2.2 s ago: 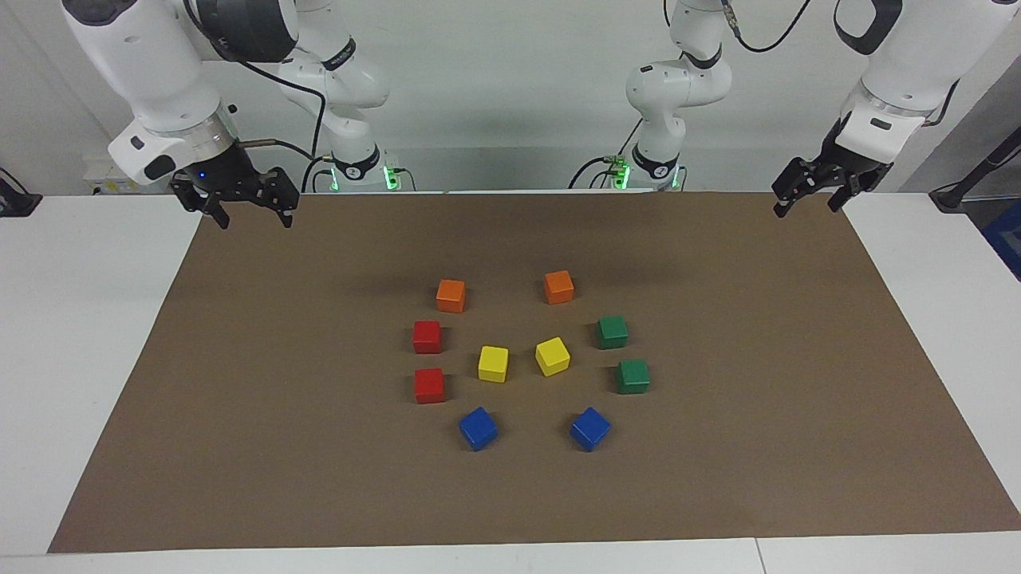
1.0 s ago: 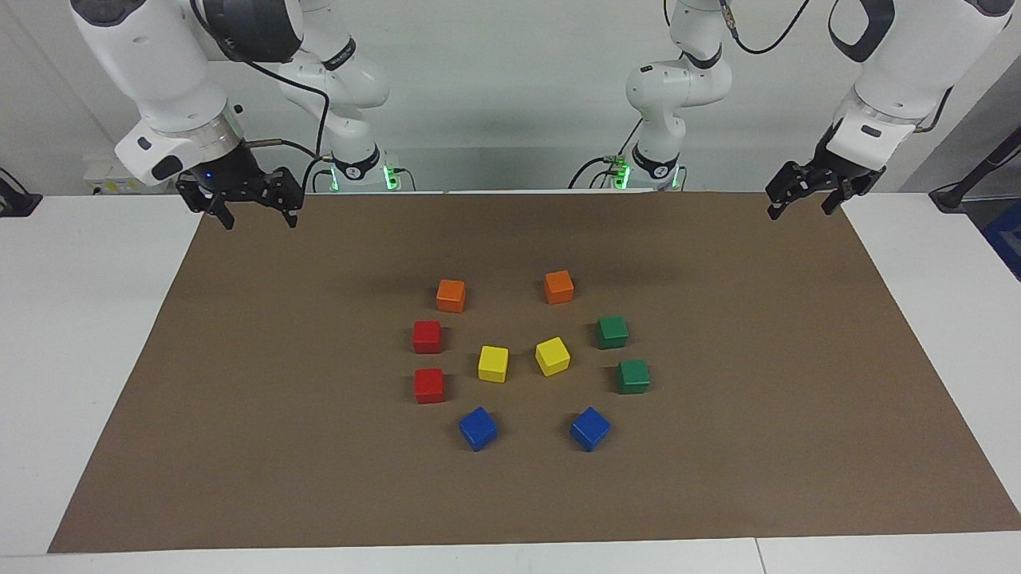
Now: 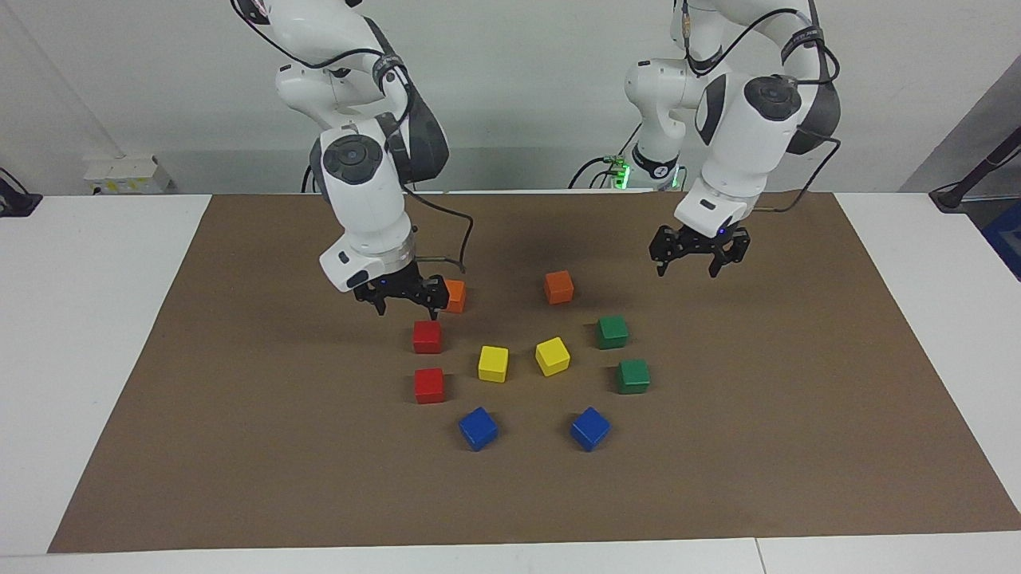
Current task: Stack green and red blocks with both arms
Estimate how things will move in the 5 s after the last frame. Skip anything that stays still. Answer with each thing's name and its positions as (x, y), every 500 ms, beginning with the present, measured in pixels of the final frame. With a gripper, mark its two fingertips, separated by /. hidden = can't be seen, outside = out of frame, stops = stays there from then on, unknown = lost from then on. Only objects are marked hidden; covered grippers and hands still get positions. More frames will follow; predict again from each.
red cube: (428, 336) (428, 336) (428, 336) (428, 336) (398, 334) (340, 338) (280, 356) (283, 358) stops
green cube: (611, 332) (611, 332) (611, 332) (611, 332) (611, 332) (612, 332) (653, 321) (761, 293) (793, 297) (780, 302) (775, 301)
robot's left gripper: (663, 273)/(711, 274) (627, 304)/(672, 306) (600, 320)/(643, 322) (587, 328)/(628, 329) (585, 334)/(626, 336) (589, 337)/(619, 339) (619, 331)/(644, 332) (762, 292)/(788, 292) (770, 305)/(794, 306) stops
robot's right gripper: (384, 312)/(432, 316) (392, 314)/(437, 321) (395, 322)/(439, 328) (409, 336)/(448, 341) (415, 341)/(440, 344) (302, 342)/(332, 338) (269, 359)/(297, 354) (270, 359)/(298, 355) (272, 364)/(300, 360) stops

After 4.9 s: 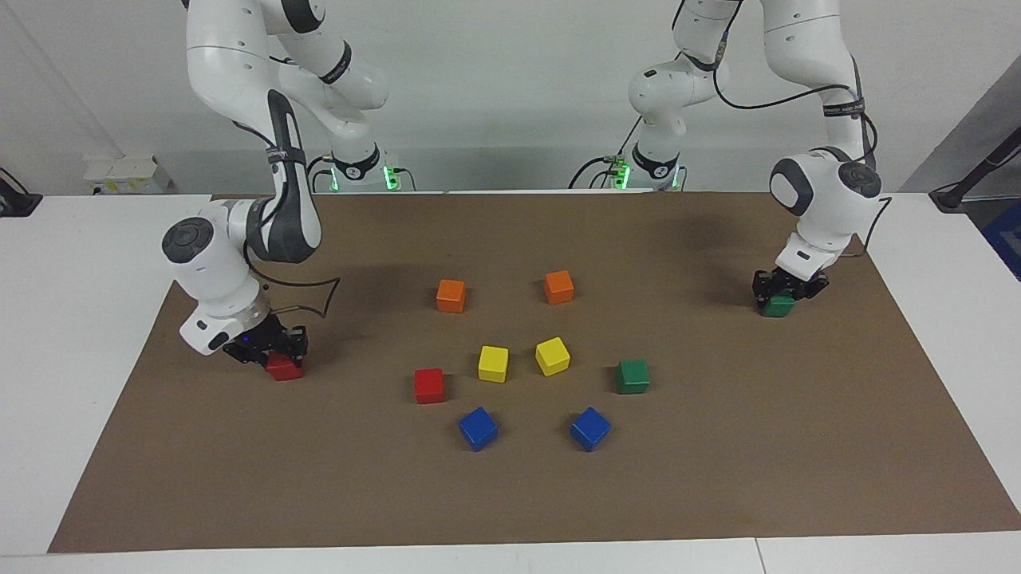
red cube: (429, 384) (429, 384) (429, 384) (429, 384) (429, 384) (429, 384) (429, 384) (430, 385) (418, 378) (361, 358) (273, 336)
green cube: (633, 376) (633, 376) (633, 376) (633, 376) (633, 376) (633, 376) (635, 377) (642, 375) (680, 351) (743, 311) (785, 287)
robot's left gripper: (763, 307)/(786, 307) (759, 305)/(792, 306) (773, 292)/(821, 297) (667, 320)/(717, 325) (624, 361)/(670, 365) (615, 375)/(660, 378) (615, 377)/(658, 380) (623, 380)/(648, 382) (671, 352)/(698, 351) (777, 284)/(806, 284) (786, 281)/(812, 281)
robot's right gripper: (270, 368)/(297, 364) (255, 362)/(302, 356) (259, 320)/(314, 319) (360, 343)/(412, 346) (375, 367)/(426, 368) (391, 376)/(440, 372) (402, 382)/(449, 378) (410, 390)/(456, 385) (408, 386)/(435, 384) (305, 322)/(337, 320) (233, 324)/(265, 322)

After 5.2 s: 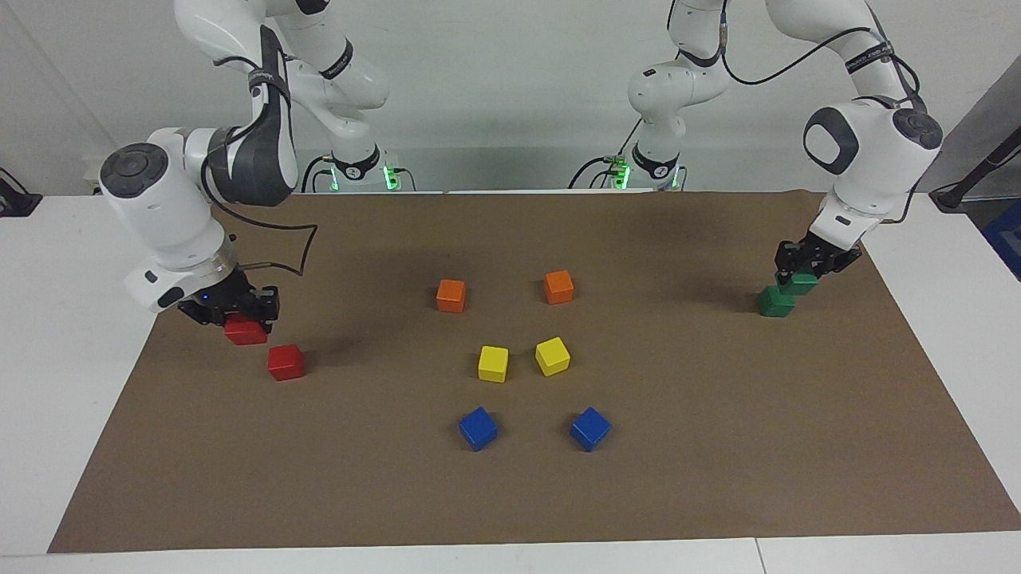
red cube: (246, 328) (254, 334) (263, 340) (266, 344) (267, 347) (271, 348) stops
robot's left gripper: (784, 282)/(809, 282) (779, 290)/(804, 290) (780, 290)/(804, 289) (779, 291)/(803, 290) (778, 290)/(802, 289) (777, 293)/(801, 292) (771, 290)/(808, 292) (778, 283)/(821, 286) (808, 271)/(856, 275) (807, 258)/(855, 257) (790, 259)/(838, 258)
robot's right gripper: (235, 331)/(267, 329) (248, 346)/(278, 344) (253, 351)/(283, 346) (256, 349)/(285, 344) (255, 352)/(284, 347) (261, 354)/(289, 349) (261, 355)/(290, 350) (264, 358)/(292, 353) (264, 358)/(293, 353) (264, 358)/(293, 353) (254, 357)/(301, 348)

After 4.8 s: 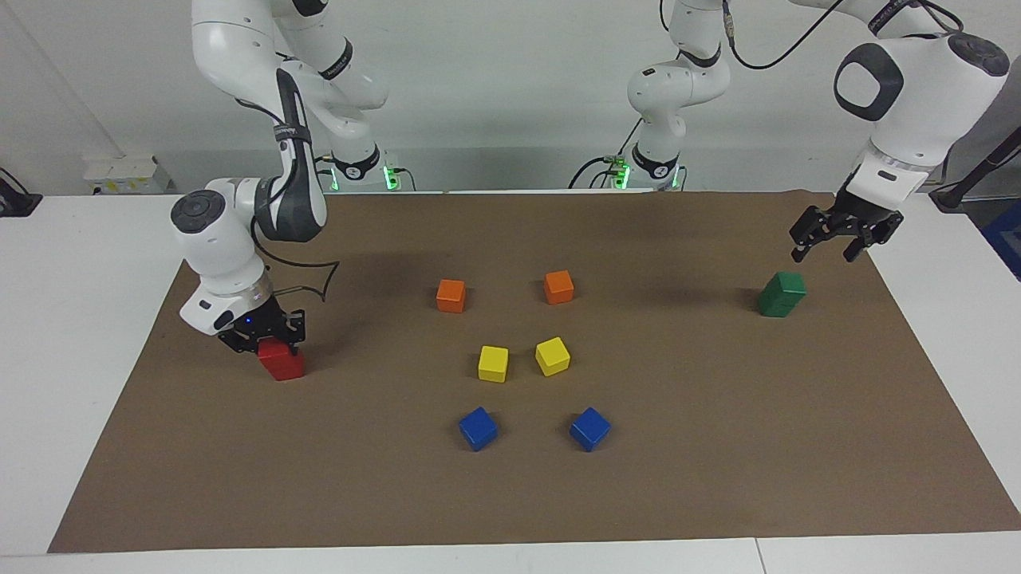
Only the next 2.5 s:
robot's left gripper: (793, 259)/(840, 258) (790, 250)/(839, 249) (774, 236)/(825, 236) stops
robot's right gripper: (260, 358)/(296, 351) (252, 357)/(301, 348) (228, 313)/(284, 307) (237, 216)/(297, 214) (233, 229)/(292, 227) (217, 226)/(277, 226)

